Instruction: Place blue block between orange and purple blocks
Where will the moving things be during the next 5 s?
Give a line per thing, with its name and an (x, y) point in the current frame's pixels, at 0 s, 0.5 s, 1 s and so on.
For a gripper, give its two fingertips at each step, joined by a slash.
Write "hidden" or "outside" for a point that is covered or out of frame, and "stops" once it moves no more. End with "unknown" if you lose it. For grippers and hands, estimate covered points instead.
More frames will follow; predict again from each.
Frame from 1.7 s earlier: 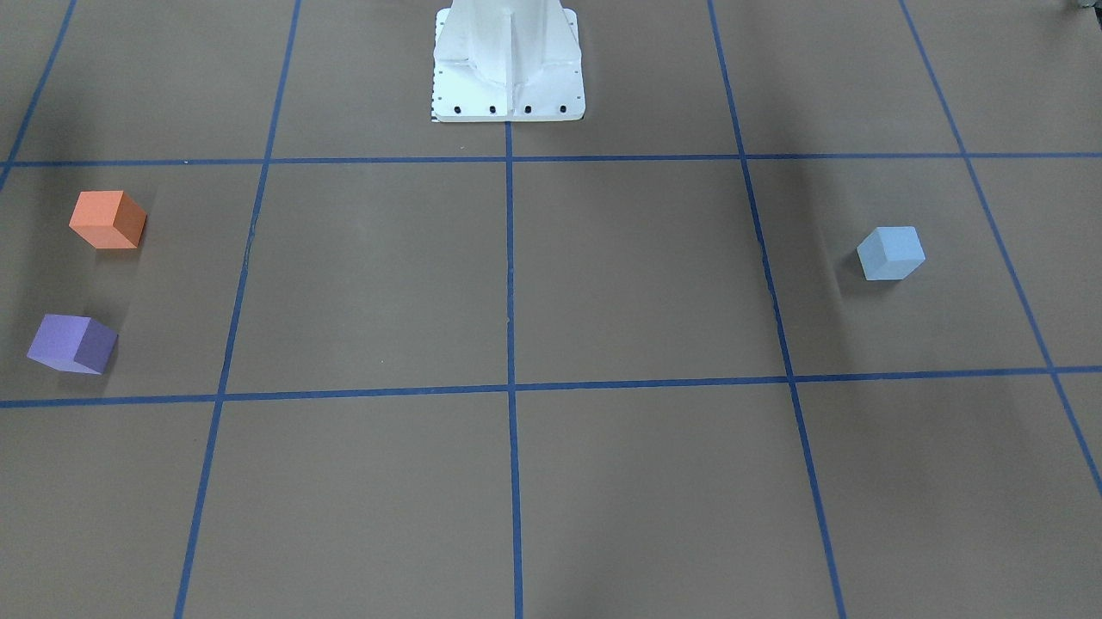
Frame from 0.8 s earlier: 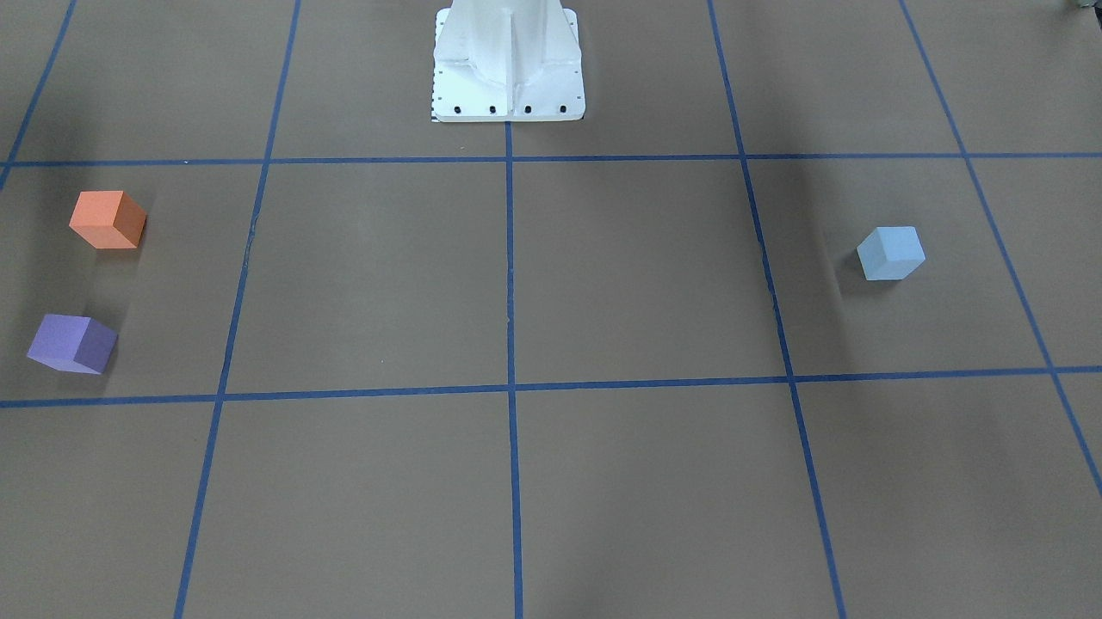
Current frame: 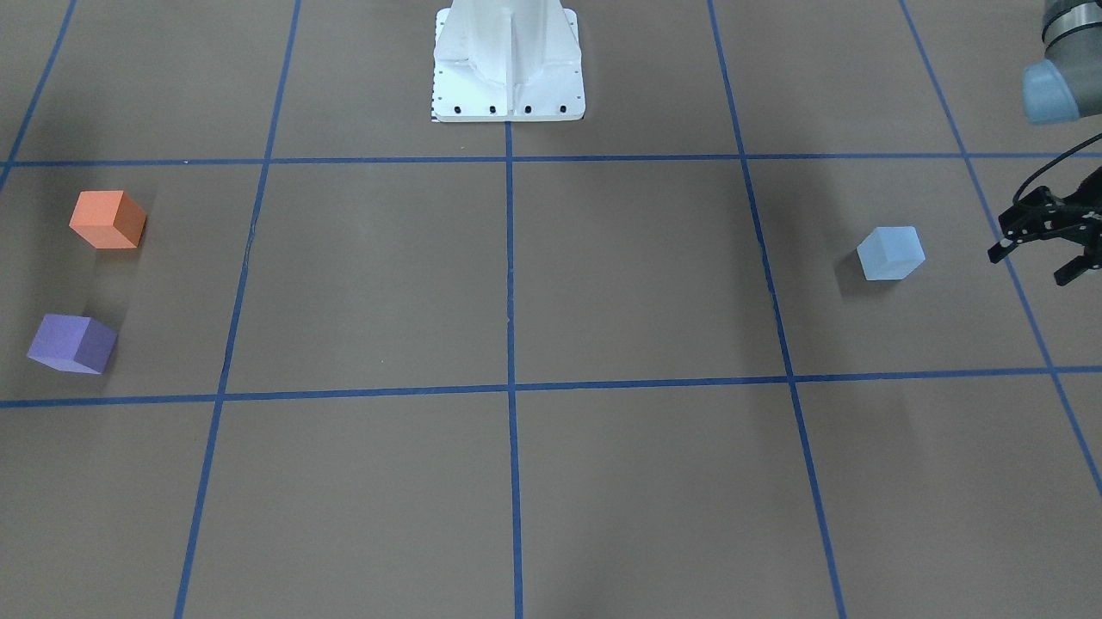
light blue block: (890, 253) (890, 253) (890, 253) (890, 253) (891, 255) (826, 268) (719, 287) (634, 298) (563, 303) (510, 308) (511, 309)
robot's left gripper: (1078, 283)/(1012, 260) (983, 277)/(926, 259) (940, 264)/(886, 252) (937, 259)/(884, 251) (922, 260)/(888, 255) (885, 280)/(853, 274) (728, 298)/(694, 293) (529, 296)/(494, 294) (504, 300)/(469, 299) (530, 306)/(488, 308) (539, 282)/(474, 280)

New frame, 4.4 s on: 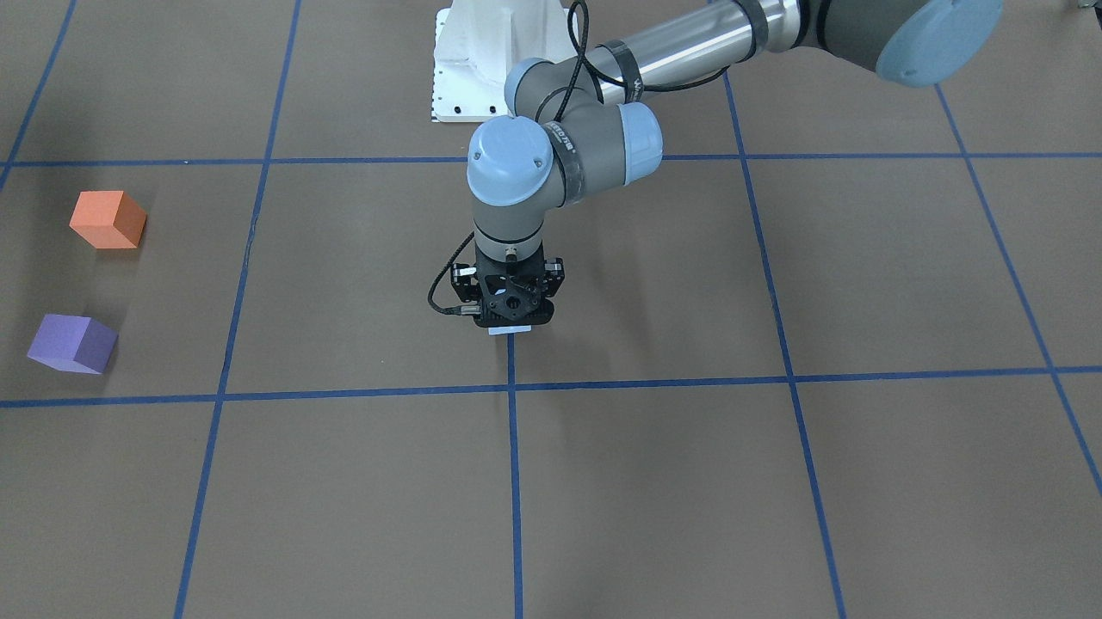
robot's left gripper: (525, 308)/(488, 309) (531, 289)/(468, 289) (651, 277)/(582, 267) (948, 297)/(873, 271) outside outside outside stops
robot's right gripper: outside outside outside outside (138, 273)/(43, 307) (223, 264)/(139, 302) (348, 243)/(282, 278) (464, 239)/(397, 260) (532, 284)/(468, 298) (535, 301)/(475, 314) (529, 307)/(492, 315)

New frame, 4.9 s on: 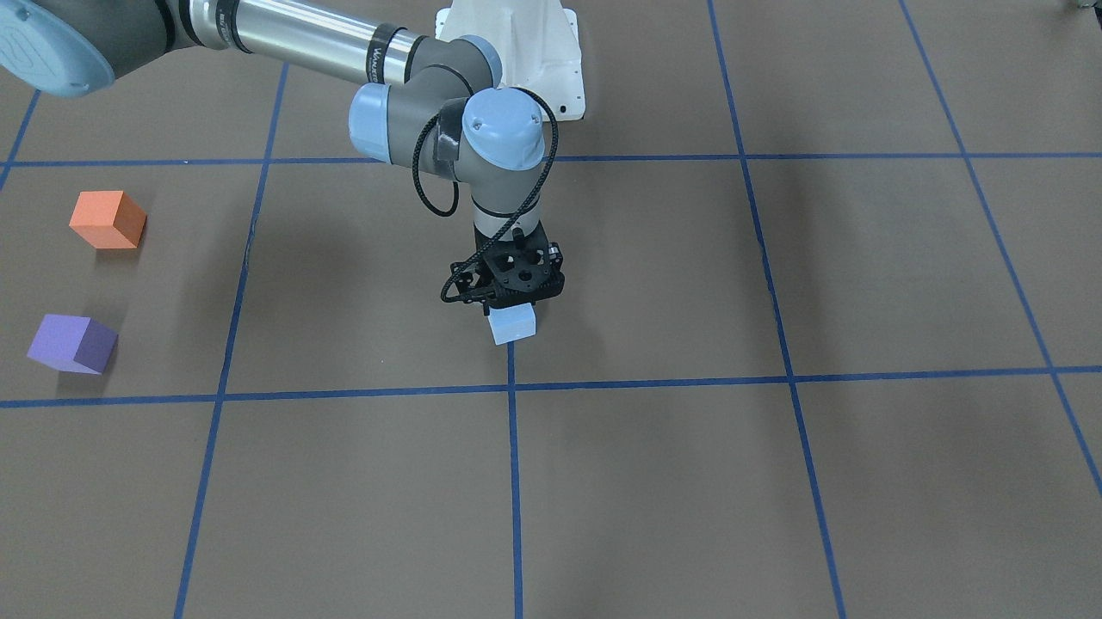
light blue block: (511, 315) (451, 324) (390, 333) (310, 331) (186, 305) (63, 280) stops
robot's right gripper: (529, 306)/(485, 316) (513, 319)/(476, 327) (345, 321)/(307, 327) (194, 271)/(153, 276) (92, 259)/(51, 261) (75, 270)/(27, 272) (94, 271)/(38, 272) (109, 262)/(35, 266) outside outside outside

